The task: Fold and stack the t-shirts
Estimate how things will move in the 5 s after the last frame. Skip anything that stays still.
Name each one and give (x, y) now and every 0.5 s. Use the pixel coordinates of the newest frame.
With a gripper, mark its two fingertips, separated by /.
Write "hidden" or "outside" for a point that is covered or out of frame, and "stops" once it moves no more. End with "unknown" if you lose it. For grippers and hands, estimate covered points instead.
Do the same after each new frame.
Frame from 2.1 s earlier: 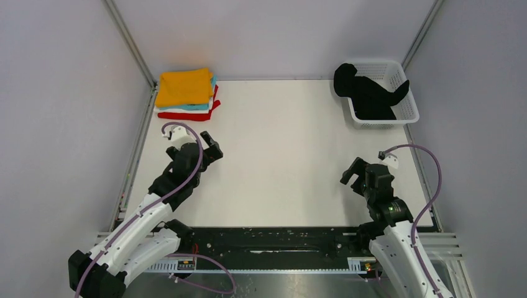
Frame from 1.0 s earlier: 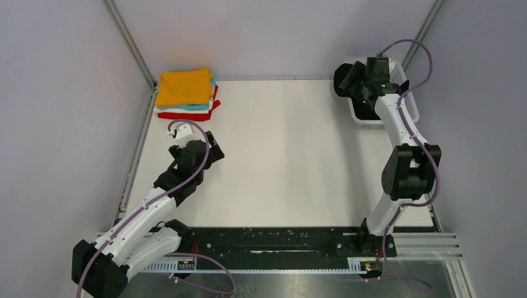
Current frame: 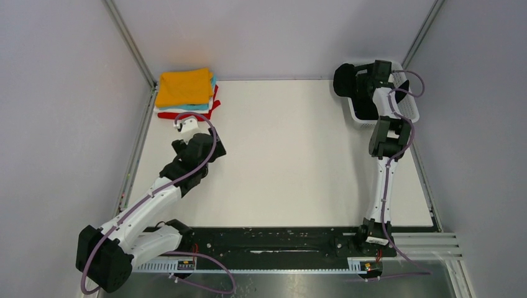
black t-shirt: (368, 93) (366, 91) (365, 80) (337, 62) (269, 153) (283, 174) (290, 177) (289, 176) (282, 172) (275, 167) (281, 165)
robot's left gripper: (193, 151)/(217, 142) (193, 153)/(217, 144) (192, 147)/(216, 137) (190, 149)/(212, 138) (186, 159)/(207, 147) (209, 188)/(230, 180) (230, 210)/(248, 207) (239, 200)/(240, 200) (219, 151)/(219, 150) (148, 109)/(148, 109) (126, 113)/(127, 113)
robot's right gripper: (350, 71)/(352, 89) (350, 77)/(350, 78) (374, 45)/(374, 47) (326, 14)/(327, 14) (303, 110)/(304, 109) (337, 152)/(361, 157) (326, 181)/(347, 186) (328, 184)/(335, 185) (345, 158)/(345, 158) (388, 126)/(388, 126) (435, 113)/(435, 113)

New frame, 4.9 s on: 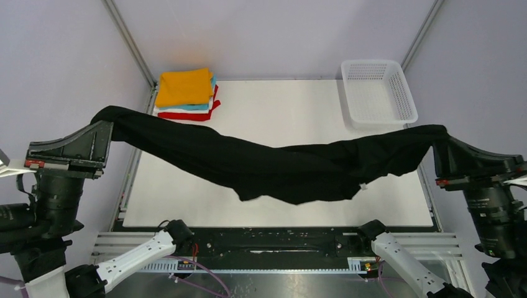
black t-shirt: (276, 162) (295, 172) (287, 164) (281, 158) (284, 156) (290, 154) stops
robot's left gripper: (113, 112)/(113, 112) (181, 138)/(183, 137) (182, 160)/(203, 147) (222, 162)/(240, 151) (244, 165)/(263, 156) (267, 171)/(287, 164) (204, 184)/(226, 172) (194, 201)/(207, 192) (204, 194)/(205, 193) (206, 186)/(206, 186) (205, 186)/(206, 186)
robot's right gripper: (433, 126)/(433, 126) (362, 90)/(362, 90) (320, 97)/(344, 99) (278, 185)/(299, 180) (285, 185)/(305, 186) (316, 168)/(336, 176) (324, 161)/(345, 168) (327, 161)/(348, 168) (328, 162)/(349, 169) (322, 180)/(344, 186) (326, 218)/(346, 221)

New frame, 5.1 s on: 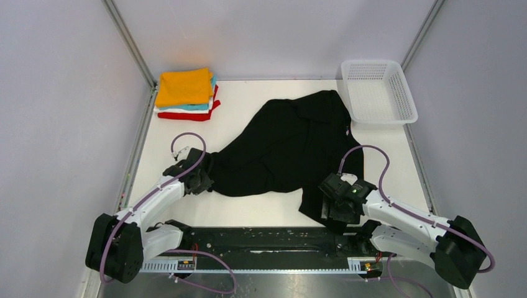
black t-shirt: (293, 154) (293, 154) (291, 149) (282, 139) (299, 154) (273, 173) (268, 174) (269, 174) (269, 174) (270, 172) (271, 162)
robot's left gripper: (205, 186)/(206, 186) (204, 186)/(204, 185) (203, 183)/(203, 182) (195, 130)/(195, 130) (136, 101)/(136, 101) (127, 110)/(128, 110) (184, 109)/(185, 108) (192, 115)/(206, 105) (190, 126)/(209, 111) (213, 162)/(233, 151) (218, 152)/(237, 142)
robot's right gripper: (326, 218)/(346, 221) (319, 215)/(335, 218) (324, 208)/(324, 208) (357, 139)/(357, 139) (439, 100)/(439, 100) (446, 92)/(446, 92) (346, 82)/(346, 82) (314, 91)/(317, 91) (300, 110)/(324, 110) (298, 170)/(319, 173) (294, 159)/(314, 164)

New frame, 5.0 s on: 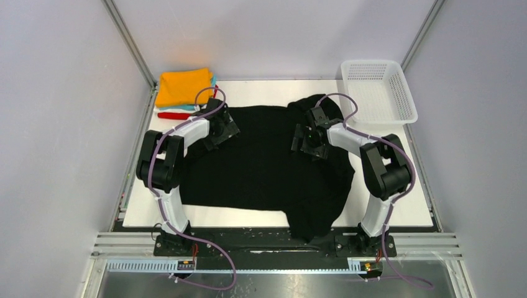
black t-shirt: (271, 161) (271, 149) (271, 149) (271, 150) (273, 155) (273, 156) (273, 156) (273, 150) stops
robot's left gripper: (217, 147)/(235, 136) (216, 133)/(234, 122) (211, 156)/(230, 144) (215, 160)/(233, 148) (213, 165)/(231, 153) (210, 164)/(229, 152) (210, 166)/(229, 154) (209, 146)/(227, 134) (184, 165)/(202, 148) (183, 190)/(193, 178) (188, 179)/(189, 179)
robot's right gripper: (293, 153)/(313, 158) (295, 130)/(315, 135) (322, 182)/(342, 191) (329, 195)/(331, 197) (347, 186)/(357, 189) (334, 174)/(358, 182) (305, 165)/(324, 172) (296, 152)/(315, 160) (320, 143)/(342, 150) (324, 153)/(346, 159) (325, 156)/(348, 161)

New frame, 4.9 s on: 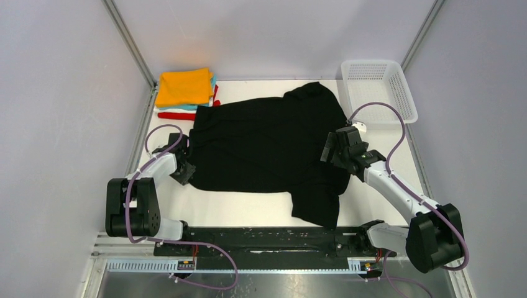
black t-shirt: (273, 148) (273, 148) (273, 148) (273, 148) (272, 159) (270, 165) (271, 157) (271, 148) stops
robot's left gripper: (187, 182)/(189, 179) (186, 178)/(187, 178) (184, 176)/(185, 176) (185, 176)/(185, 175) (176, 189)/(176, 188) (176, 194)/(176, 193) (177, 175)/(177, 174) (179, 164)/(180, 163) (179, 162)/(190, 143) (190, 165)/(203, 146) (191, 165)/(205, 147)
robot's right gripper: (325, 155)/(347, 161) (319, 165)/(342, 169) (314, 218)/(330, 215) (319, 220)/(320, 220) (325, 234)/(325, 234) (326, 236)/(326, 236) (323, 197)/(323, 197) (325, 171)/(325, 171) (306, 133)/(322, 134) (298, 160)/(317, 165) (290, 157)/(308, 164)

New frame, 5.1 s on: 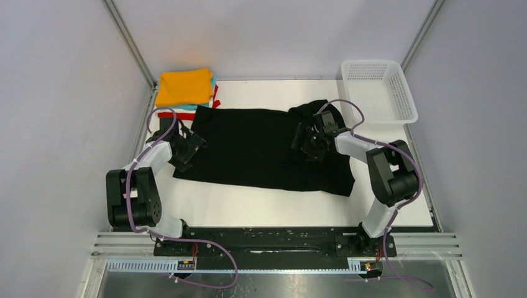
black t-shirt: (269, 147) (269, 147) (269, 151) (269, 161) (271, 173) (272, 175) (272, 175) (272, 175) (272, 174) stops
robot's left gripper: (191, 164)/(205, 146) (191, 163)/(205, 144) (207, 159)/(221, 143) (206, 182)/(221, 166) (193, 189)/(211, 172) (180, 144)/(195, 129) (188, 141)/(197, 134) (194, 140)/(194, 139) stops
robot's right gripper: (287, 149)/(304, 157) (279, 122)/(294, 131) (288, 163)/(306, 171) (296, 184)/(315, 191) (301, 183)/(320, 189) (303, 157)/(321, 164) (312, 158)/(332, 164) (314, 144)/(334, 152) (307, 128)/(323, 140) (308, 118)/(320, 130) (308, 114)/(316, 125)

